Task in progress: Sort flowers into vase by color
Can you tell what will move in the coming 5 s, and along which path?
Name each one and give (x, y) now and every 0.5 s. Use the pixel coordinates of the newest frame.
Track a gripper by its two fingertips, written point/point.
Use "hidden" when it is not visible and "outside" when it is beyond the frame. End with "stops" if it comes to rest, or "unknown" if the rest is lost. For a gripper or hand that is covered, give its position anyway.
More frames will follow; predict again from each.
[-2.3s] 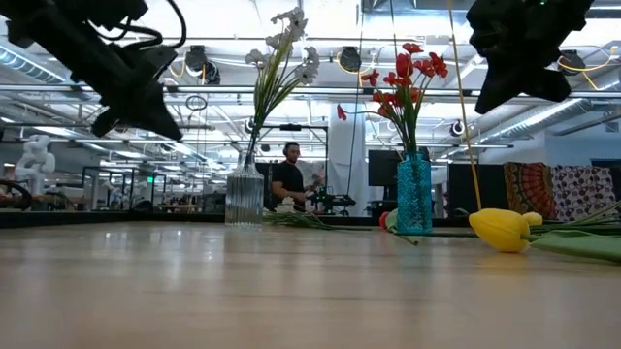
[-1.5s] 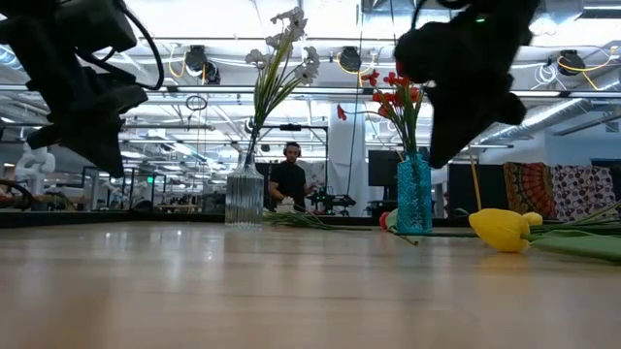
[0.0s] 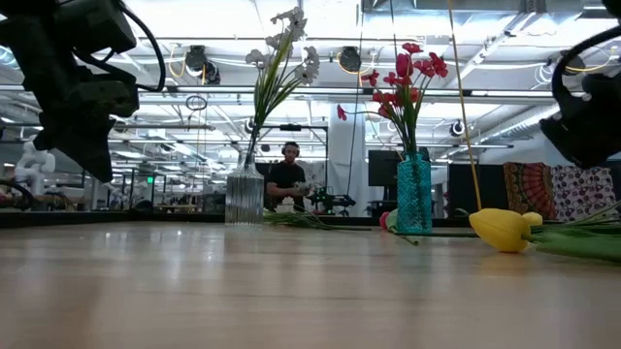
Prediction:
yellow tulip: (548, 238) (548, 238) (549, 239) (500, 207) (377, 125) (254, 44) (239, 55) (242, 63) (246, 63) (231, 71) (231, 67)
white flower bunch: (275, 85) (275, 85) (275, 85) (275, 85) (275, 85) (275, 85) (274, 86) (271, 91) (269, 91) (260, 98) (254, 98)
clear ribbed glass vase: (244, 192) (244, 192) (244, 192) (244, 192) (244, 192) (244, 192) (244, 192) (244, 192) (244, 192) (239, 192) (227, 191)
robot's left gripper: (108, 178)/(109, 178) (110, 178)/(110, 178) (114, 176)/(115, 176) (115, 176)/(116, 176) (128, 170)/(128, 170) (134, 168)/(134, 168) stops
robot's right gripper: outside outside outside outside (365, 44)/(366, 44) outside (240, 25)/(240, 25) (242, 41)/(242, 41) (244, 48)/(244, 48) (231, 78)/(231, 78) (229, 79)/(230, 79)

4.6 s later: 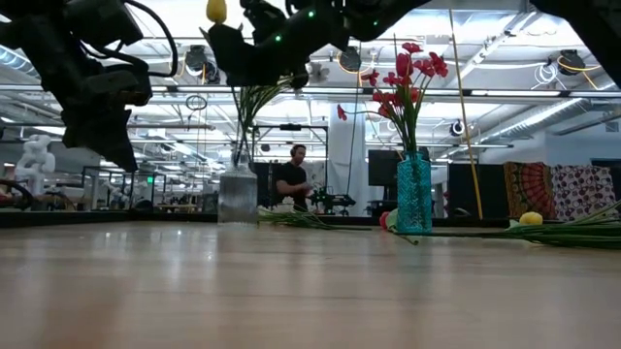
yellow tulip: (229, 73) (231, 66) (235, 59) (235, 71) (233, 86) (237, 93) (244, 95) (251, 97) stops
clear ribbed glass vase: (238, 192) (225, 191) stops
robot's left gripper: (134, 168)/(134, 168) (134, 168)/(134, 168) (134, 168)/(135, 168) (135, 168)/(135, 168) (135, 168)/(135, 168) (135, 168)/(135, 168) (135, 168)/(135, 168) (135, 168)/(135, 168) (138, 167)/(138, 167) (150, 160)/(150, 160) (149, 160)/(149, 160)
robot's right gripper: (230, 82)/(230, 82) (231, 71)/(231, 71) (234, 37)/(234, 37) (233, 42)/(233, 42) (221, 81)/(224, 83) (235, 75)/(246, 81) (325, 42)/(333, 52) (446, 100)/(454, 108) (519, 140)/(542, 149) (535, 149)/(566, 157) (507, 193)/(538, 201)

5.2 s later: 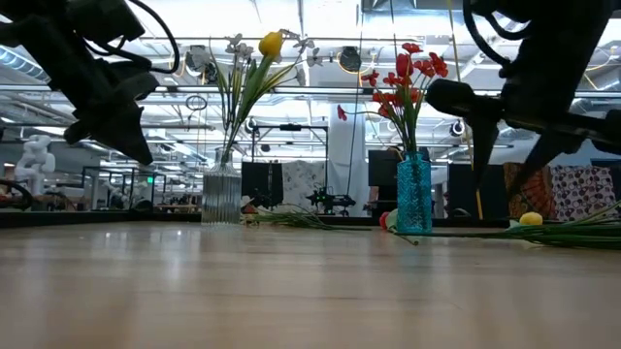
red flower bunch: (582, 233) (582, 233) (582, 233) (581, 234) (547, 229) (508, 225) (482, 225) (438, 129) (422, 61) (434, 56) (418, 53)
robot's left gripper: (149, 161)/(149, 161) (149, 160)/(149, 160) (149, 161)/(149, 161) (149, 161)/(149, 161) (149, 161)/(149, 160) (149, 161)/(149, 160) (150, 160)/(150, 160) (150, 160)/(150, 160) (153, 158)/(153, 158) (159, 154)/(159, 154) (166, 148)/(166, 148)
robot's right gripper: (476, 191)/(503, 201) (501, 232)/(532, 239) (479, 228)/(504, 235) (519, 241)/(548, 246) (523, 255)/(525, 256) (541, 252)/(542, 253) (579, 259)/(580, 259) (513, 159)/(513, 159) (453, 27)/(453, 27) (468, 66)/(468, 66) (449, 100)/(449, 100)

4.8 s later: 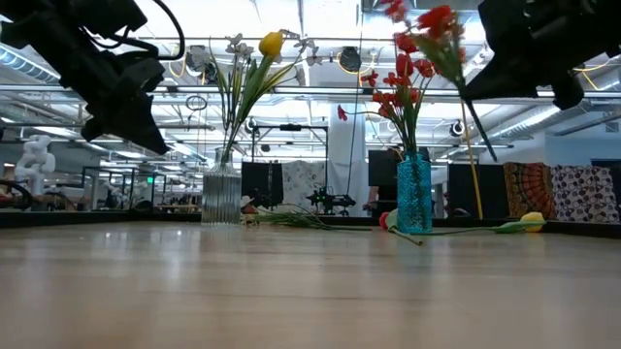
red flower bunch: (441, 53) (411, 50) (425, 41) (438, 35) (424, 47) (413, 70) (408, 80) stops
robot's right gripper: (463, 96)/(463, 96) (427, 76)/(427, 76) (432, 75)/(432, 75) (424, 80)/(424, 80) (416, 97)/(416, 97) (412, 130)/(412, 130) (411, 131)/(415, 134) (424, 123)/(429, 126) (457, 128)/(463, 132) (482, 165)/(484, 166) (494, 200)/(494, 200)

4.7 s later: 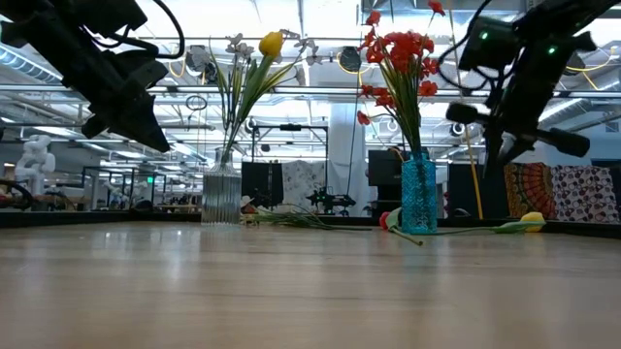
yellow tulip: (514, 225) (514, 225) (514, 225) (510, 226) (507, 227) (524, 191) (480, 88) (416, 25) (346, 29) (318, 40) (328, 50)
red flower bunch: (404, 107) (404, 107) (404, 106) (406, 105) (407, 103) (414, 99) stops
robot's left gripper: (167, 148)/(167, 148) (166, 148)/(166, 148) (165, 149)/(165, 149) (163, 151)/(163, 151) (163, 151)/(163, 151) (162, 152)/(162, 152) (162, 152)/(162, 151) (180, 134)/(180, 134) (219, 70)/(219, 70) (221, 24)/(216, 11) outside
robot's right gripper: (486, 180)/(486, 180) (505, 206)/(505, 206) (504, 220)/(513, 221) (499, 240)/(515, 241) (511, 241)/(512, 241) (539, 193)/(539, 193) (491, 113)/(491, 113) outside (329, 19)/(329, 19) (297, 1)/(297, 1) outside

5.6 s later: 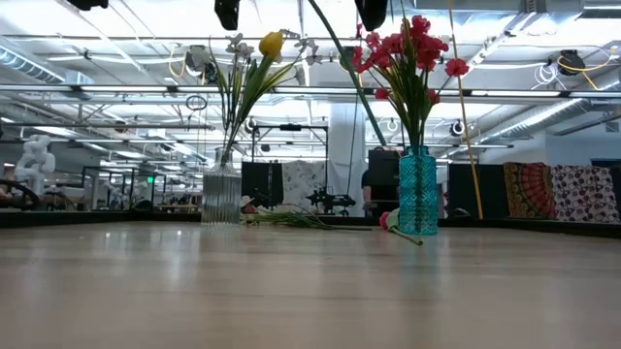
yellow tulip: (345, 62) (298, 48) (250, 33) (208, 35) (200, 53) (207, 59) (207, 60) (205, 60) (202, 58) (197, 58) (197, 60)
robot's left gripper: outside outside outside outside (183, 4)/(183, 3) (195, 10)/(195, 10) (199, 11)/(199, 11) (190, 0)/(190, 0) outside (180, 4)/(180, 4) (179, 8)/(179, 8)
robot's right gripper: outside outside outside outside outside outside outside outside outside outside/(310, 5) outside/(310, 5)

